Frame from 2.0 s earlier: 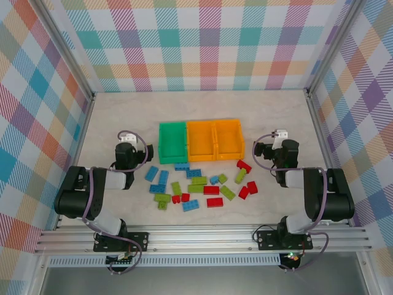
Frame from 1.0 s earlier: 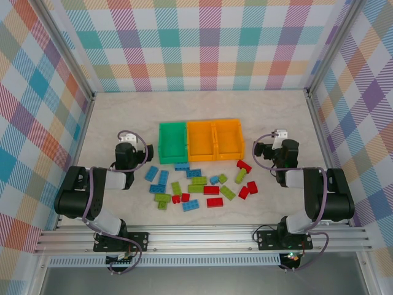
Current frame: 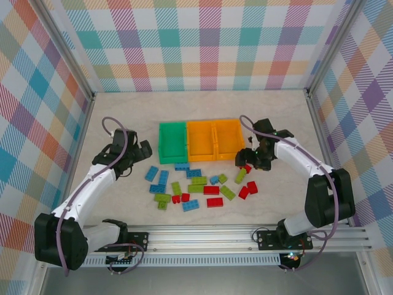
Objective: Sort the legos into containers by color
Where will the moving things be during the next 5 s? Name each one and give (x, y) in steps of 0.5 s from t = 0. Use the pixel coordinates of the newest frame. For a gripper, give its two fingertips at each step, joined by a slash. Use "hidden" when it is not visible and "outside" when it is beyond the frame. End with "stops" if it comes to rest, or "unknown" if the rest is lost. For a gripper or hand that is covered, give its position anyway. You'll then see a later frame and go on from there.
long red brick: (244, 166) (244, 166) (245, 167) (247, 168) (246, 157) (241, 150) (233, 147) (226, 144) stops
short red brick: (244, 192) (244, 192) (244, 192) (244, 192) (244, 192) (244, 192) (244, 192) (244, 192) (244, 192) (245, 193) (243, 177)
robot's left gripper: (124, 156)/(145, 148) (124, 160)/(145, 152) (124, 161)/(145, 153) (123, 161)/(144, 153) (123, 161)/(144, 153) (123, 163)/(144, 155) (125, 166)/(145, 156) (128, 163)/(148, 154) (131, 162)/(152, 154) stops
robot's right gripper: (239, 165)/(255, 167) (238, 169)/(253, 169) (237, 166)/(248, 165) (244, 166)/(250, 165) (249, 161)/(253, 160) (230, 137)/(234, 137) (223, 139)/(234, 141) (236, 163)/(251, 167) (240, 192)/(256, 199) (238, 193)/(251, 199) (241, 184)/(247, 186)

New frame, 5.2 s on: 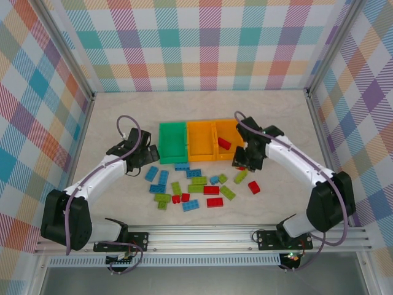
short red brick: (242, 165) (229, 144) (228, 135) stops
short red brick: (254, 187) (254, 187) (254, 187) (253, 188) (253, 188) (253, 188) (250, 181) (234, 150) (225, 148) stops
robot's left gripper: (131, 161)/(152, 154) (141, 161)/(163, 157) (143, 165)/(165, 160) (145, 164)/(167, 160) (147, 162)/(168, 159) (146, 162)/(168, 159) (146, 162)/(168, 158) (144, 161)/(166, 157) (141, 162)/(163, 157) stops
robot's right gripper: (237, 166)/(243, 168) (226, 143)/(232, 144) (219, 139)/(235, 140) (240, 181)/(259, 180) (242, 186)/(259, 186) (246, 189)/(256, 190) (248, 185)/(254, 186) (230, 148)/(236, 150) (217, 138)/(232, 143) (231, 163)/(247, 167) (232, 173)/(247, 178)

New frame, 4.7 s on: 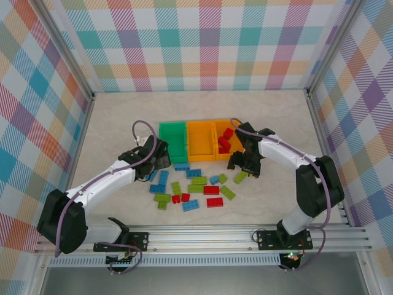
narrow lime green brick: (241, 176) (241, 176) (242, 178) (221, 152) (206, 141) (204, 146) stops
long red brick: (211, 190) (211, 190) (211, 190) (211, 190) (211, 190) (211, 190) (211, 190) (211, 190) (212, 191) (213, 185) (216, 170)
robot's left gripper: (140, 162)/(163, 158) (140, 164)/(162, 160) (138, 164)/(160, 160) (137, 165)/(159, 160) (137, 165)/(159, 160) (137, 165)/(159, 160) (136, 166)/(159, 161) (135, 167)/(157, 161) (133, 170)/(155, 164) (133, 170)/(155, 164) (135, 179)/(157, 174)
robot's right gripper: (232, 170)/(248, 175) (232, 174)/(246, 179) (238, 178)/(242, 180) (213, 139)/(217, 140) (201, 139)/(209, 141) (204, 162)/(219, 159) (206, 190)/(216, 182) (204, 194)/(212, 183) (206, 197)/(212, 186) (208, 192)/(211, 187) (212, 166)/(217, 163)

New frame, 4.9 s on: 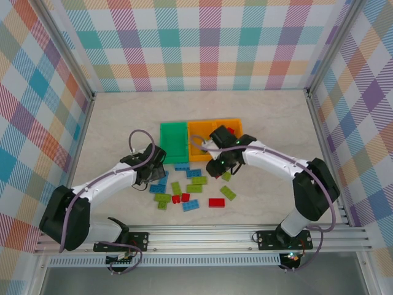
long red brick: (216, 173) (219, 160) (229, 142) (231, 142) (233, 143) (234, 144) (234, 144) (234, 144) (234, 144) hidden hidden
long lime green brick: (228, 192) (228, 192) (228, 192) (228, 192) (228, 192) (228, 192) (228, 192) (228, 192) (229, 193) (229, 188) (228, 180)
long blue brick: (151, 173) hidden (151, 173) (153, 174) (154, 175) hidden hidden (176, 142) stops
robot's left gripper: (134, 177)/(156, 172) (137, 181)/(156, 176) (143, 176)/(159, 172) (147, 174)/(158, 171) (148, 176)/(155, 174) (146, 159)/(152, 157) (164, 137)/(170, 135) (168, 138)/(180, 135) (161, 138)/(177, 133) (157, 139)/(174, 133) (154, 141)/(171, 136)
robot's right gripper: (210, 172)/(215, 168) (215, 158)/(220, 156) (226, 140)/(231, 139) (224, 139)/(237, 139) (225, 137)/(241, 138) (226, 134)/(243, 135) (227, 164)/(242, 161) (224, 188)/(238, 184) (223, 194)/(235, 190) (228, 193)/(235, 191) (225, 186)/(231, 184)

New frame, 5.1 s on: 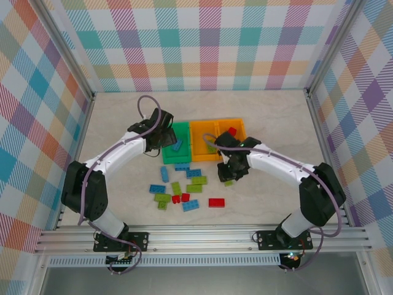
long lime green brick: (228, 178) (230, 145) (216, 133) (206, 137) stops
long blue brick: (165, 174) (165, 174) (165, 174) (165, 174) (165, 173) (165, 172) (166, 166) (172, 146) (175, 141) stops
robot's left gripper: (152, 144)/(170, 138) (143, 159)/(161, 153) (139, 171)/(157, 165) (139, 177)/(157, 170) (152, 177)/(167, 172) (161, 173)/(168, 171) (162, 165)/(166, 164) (170, 137)/(174, 136) (170, 136)/(180, 134) (164, 138)/(184, 132) (158, 141)/(178, 134)
robot's right gripper: (224, 178)/(230, 177) (229, 140)/(234, 140) (212, 131)/(217, 131) (205, 134)/(216, 134) (207, 132)/(220, 133) (214, 132)/(230, 133) (224, 141)/(240, 141) (230, 166)/(245, 167) (218, 192)/(233, 187) (213, 209)/(218, 196) (214, 213)/(217, 199)

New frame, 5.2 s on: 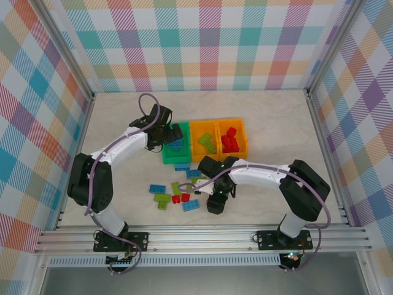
long red brick: hidden (212, 201) (218, 176) (228, 143) (231, 142) stops
long blue brick: (157, 189) (157, 189) (157, 189) (157, 189) (157, 189) (157, 189) (157, 189) hidden hidden hidden (176, 139)
robot's left gripper: (157, 142)/(176, 135) (153, 143)/(172, 134) (151, 144)/(171, 135) (147, 153)/(167, 144) (149, 171)/(170, 164) (148, 182)/(169, 179) (147, 188)/(168, 186) (149, 190)/(167, 189) (151, 190)/(166, 188) (152, 165)/(166, 163) (168, 136)/(181, 134)
robot's right gripper: (213, 211)/(216, 198) (215, 208)/(218, 197) (213, 191)/(215, 187) (226, 141)/(231, 140) (230, 143)/(239, 143) (225, 139)/(240, 139) (224, 139)/(240, 139) (224, 138)/(240, 138) (224, 137)/(240, 138) (224, 141)/(240, 142) (227, 151)/(243, 152)

